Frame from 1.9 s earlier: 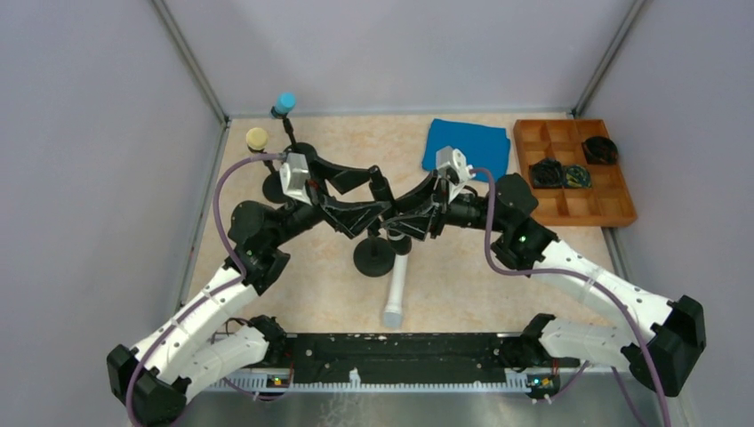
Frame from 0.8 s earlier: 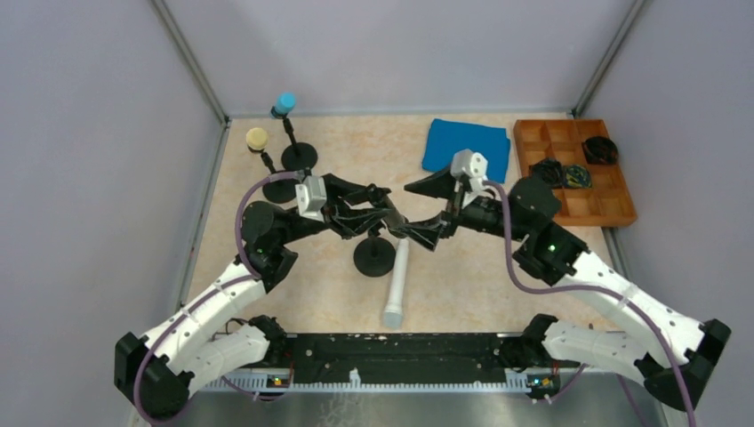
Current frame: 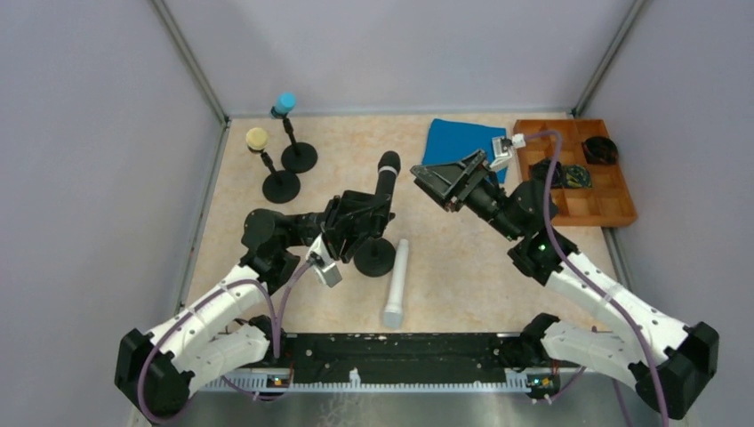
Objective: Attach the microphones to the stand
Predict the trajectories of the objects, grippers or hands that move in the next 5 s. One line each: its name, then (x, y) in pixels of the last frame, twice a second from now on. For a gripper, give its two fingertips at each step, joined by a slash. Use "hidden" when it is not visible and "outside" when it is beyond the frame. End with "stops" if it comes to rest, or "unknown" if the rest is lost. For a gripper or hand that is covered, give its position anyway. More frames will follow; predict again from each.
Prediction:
black microphone: (384, 192) (390, 190) (399, 186) (455, 157) (416, 186) (400, 187) (398, 181) (399, 181) (402, 184) (417, 184) (448, 177)
robot's left gripper: (390, 201)/(395, 215) (397, 202)/(400, 215) (390, 205)/(397, 240) (370, 197)/(386, 244) (381, 180)/(396, 222) (400, 194)/(411, 230) (406, 202)/(412, 216) (405, 200)/(411, 214) (403, 203)/(410, 218) (373, 187)/(398, 217) (315, 198)/(348, 215)
robot's right gripper: (413, 169)/(415, 179) (392, 176)/(389, 190) (397, 175)/(395, 181) (449, 154)/(450, 150) (400, 200)/(404, 188) (387, 199)/(391, 186) (384, 194)/(389, 182) (386, 200)/(403, 172) (390, 186)/(396, 175) (413, 178)/(420, 170) (439, 172)/(449, 166)

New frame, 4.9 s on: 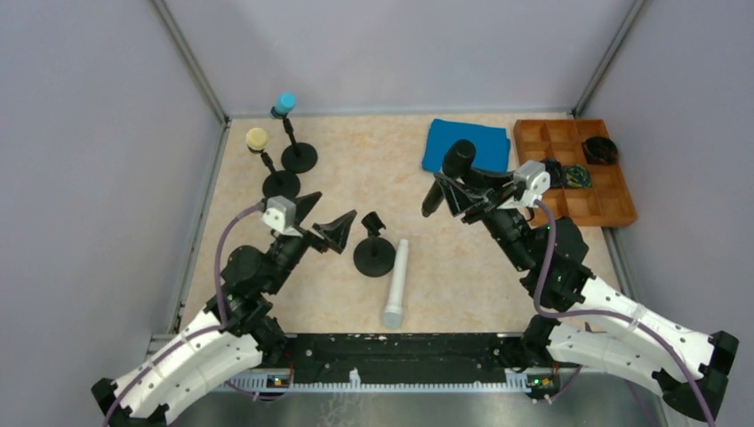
black microphone: (449, 176) (441, 182) (434, 189) (432, 192) (435, 192) (432, 191) (413, 172) (397, 180) (381, 180) (375, 192) (374, 196)
robot's left gripper: (322, 193)/(355, 210) (347, 229)/(371, 251) (354, 235)/(377, 262) (369, 218)/(387, 239) (379, 221)/(386, 231) (391, 225)/(396, 234) (389, 233)/(394, 241) (383, 237)/(388, 245) stops
robot's right gripper: (441, 170)/(451, 163) (433, 179)/(443, 172) (426, 184)/(436, 177) (424, 188)/(433, 180) (427, 188)/(437, 180) (426, 187)/(435, 180) (403, 158)/(412, 154) (387, 168)/(396, 165) (369, 162)/(379, 158) (363, 182)/(373, 178) (363, 186)/(372, 182)

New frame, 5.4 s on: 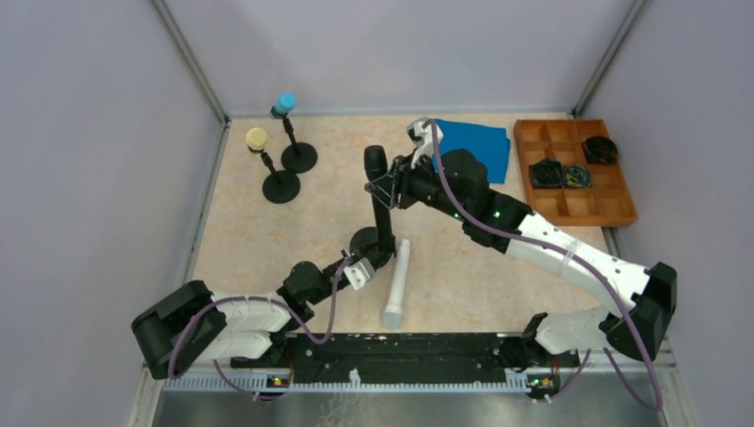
black microphone: (379, 198) (378, 199) (386, 206) (390, 212) (388, 215) (388, 218) (386, 221) (382, 225) (378, 225) stops
robot's left gripper: (386, 240)/(391, 248) (387, 241)/(392, 250) (390, 245)/(395, 254) (390, 245)/(395, 254) (390, 244)/(395, 253) (388, 242)/(393, 251) (387, 241)/(392, 250) (382, 238)/(388, 246) (375, 233)/(381, 240) (370, 230)/(377, 236) (369, 229)/(375, 236)
robot's right gripper: (368, 188)/(376, 184) (367, 190)/(375, 186) (375, 198)/(382, 194) (378, 207)/(385, 202) (376, 212)/(382, 207) (376, 216)/(383, 211) (376, 223)/(382, 218) (366, 225)/(373, 219) (370, 233)/(376, 226) (364, 230)/(370, 223) (363, 232)/(370, 225)

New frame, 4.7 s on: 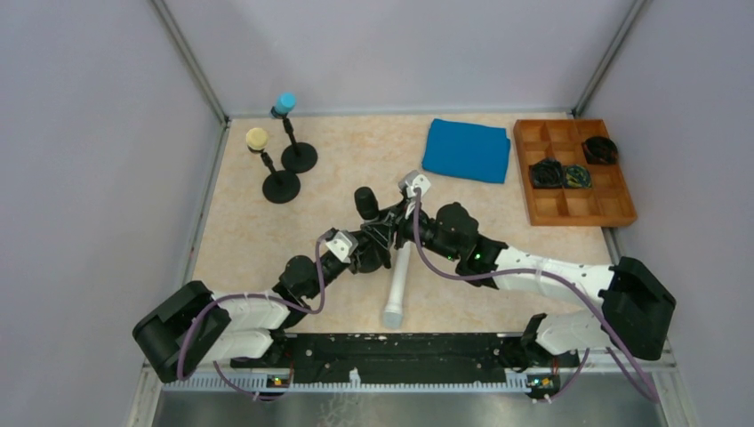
black microphone: (375, 225) (373, 226) (370, 227) (368, 225) (359, 207) (341, 176) (318, 151) stops
black round-base microphone stand: (368, 249) (366, 249) (366, 249) (366, 250) (362, 237) (349, 209) (328, 187) stops
robot's left gripper: (370, 229)/(377, 236) (368, 229)/(375, 235) (368, 230)/(375, 236) (371, 231)/(377, 238) (364, 220)/(372, 225) (338, 182)/(347, 184) (311, 163)/(331, 165) (319, 186)/(347, 192) (313, 213)/(342, 210) (275, 210)/(309, 202) (274, 212)/(308, 205)
robot's right gripper: (364, 231)/(370, 224) (364, 232)/(370, 226) (351, 228)/(361, 218) (347, 232)/(369, 215) (382, 205)/(409, 189) (405, 221)/(433, 205) (407, 224)/(435, 207) (405, 226)/(434, 210) (435, 203)/(468, 198) (493, 198)/(527, 200) (501, 207)/(537, 205)

